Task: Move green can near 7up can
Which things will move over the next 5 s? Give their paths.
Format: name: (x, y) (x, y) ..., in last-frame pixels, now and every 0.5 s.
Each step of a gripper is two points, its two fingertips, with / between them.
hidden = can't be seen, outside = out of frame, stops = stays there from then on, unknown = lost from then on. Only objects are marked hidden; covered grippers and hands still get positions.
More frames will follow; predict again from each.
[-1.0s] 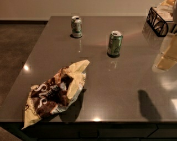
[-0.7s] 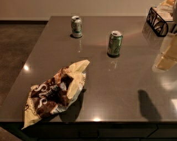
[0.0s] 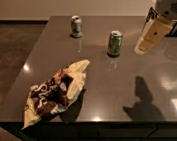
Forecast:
green soda can: (115, 44) (115, 44) (115, 44) (115, 44) (115, 44) (114, 43) (113, 43) (107, 36) (100, 31) (94, 28) (88, 26)
robot gripper: (139, 52)/(150, 21) (129, 44)/(145, 20) (124, 44)/(140, 24) (115, 46)/(132, 27) (107, 46)/(124, 29) (106, 44)/(120, 31) (107, 42)/(116, 35) (100, 35)/(109, 29) (93, 28)/(101, 23) (87, 26)/(96, 21) (81, 25)/(90, 20)

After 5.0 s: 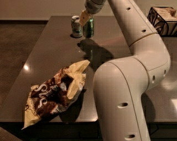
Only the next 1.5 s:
green soda can: (88, 26) (87, 29) (89, 31) (88, 31)
robot gripper: (81, 25)/(90, 20) (80, 27)/(89, 22) (82, 29)/(91, 24) (79, 32)/(93, 22)

